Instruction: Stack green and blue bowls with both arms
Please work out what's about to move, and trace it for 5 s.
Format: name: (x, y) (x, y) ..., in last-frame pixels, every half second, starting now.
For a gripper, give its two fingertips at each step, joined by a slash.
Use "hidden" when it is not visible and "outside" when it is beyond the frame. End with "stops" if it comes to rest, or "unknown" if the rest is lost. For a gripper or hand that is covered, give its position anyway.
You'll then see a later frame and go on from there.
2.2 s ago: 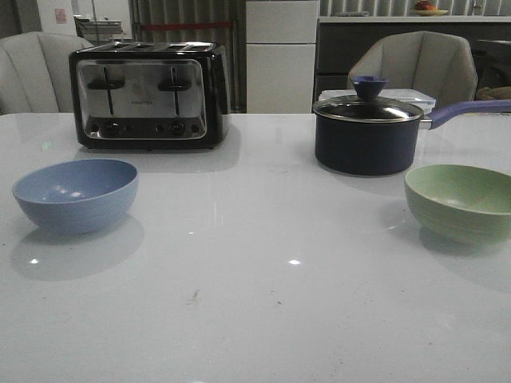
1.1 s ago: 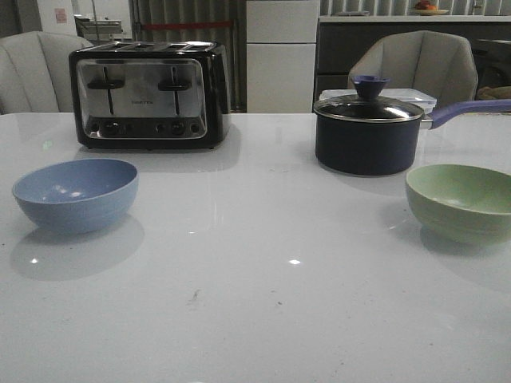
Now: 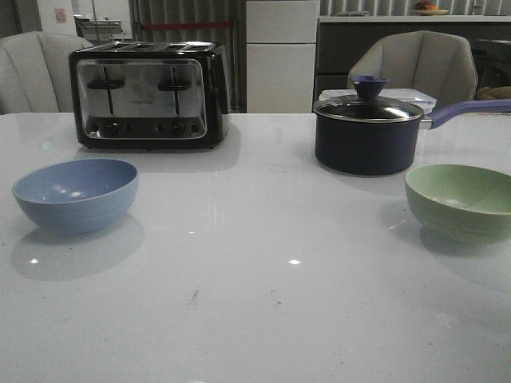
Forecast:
green bowl: (465, 204) (465, 204) (465, 204) (467, 203) (466, 183) (388, 170) (272, 211) (258, 251) stops
robot's right gripper: outside outside outside (506, 209)/outside outside (426, 139)/(443, 139) (295, 228)/(311, 225) (281, 234)/(315, 228) (296, 132)/(336, 125) (435, 130)/(475, 117) (444, 133)/(483, 120)

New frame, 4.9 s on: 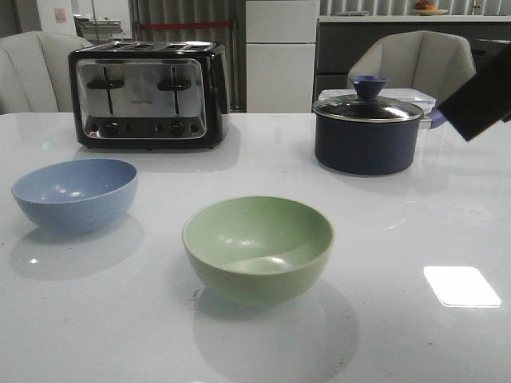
blue bowl: (75, 195) (75, 195) (75, 195) (76, 178) (83, 103) (204, 134) (255, 193) (255, 223) stops
robot's left gripper: outside outside (18, 196)/(54, 196) (34, 203)/(45, 203) (38, 107)/(48, 106) (165, 95)/(175, 94) (208, 190)/(217, 191) (208, 206)/(228, 208) (192, 121)/(223, 121) (2, 14)/(32, 12) outside
robot's right gripper: (444, 133)/(483, 120) (444, 133)/(483, 120) (444, 134)/(483, 120) (444, 134)/(483, 120) (444, 134)/(483, 120) (444, 134)/(483, 120) (444, 134)/(483, 120) (444, 134)/(483, 120) (444, 134)/(483, 120) (444, 134)/(483, 120) (473, 128)/outside

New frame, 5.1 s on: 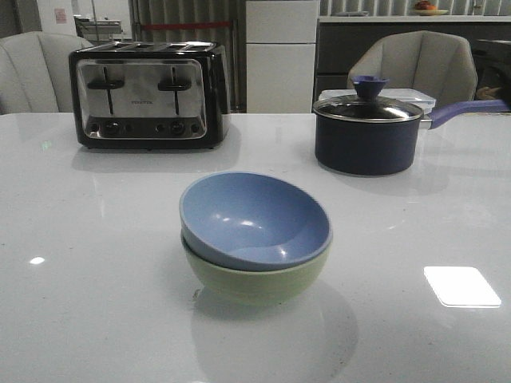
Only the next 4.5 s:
robot's right gripper: (501, 119)/outside outside outside outside outside outside outside outside outside outside

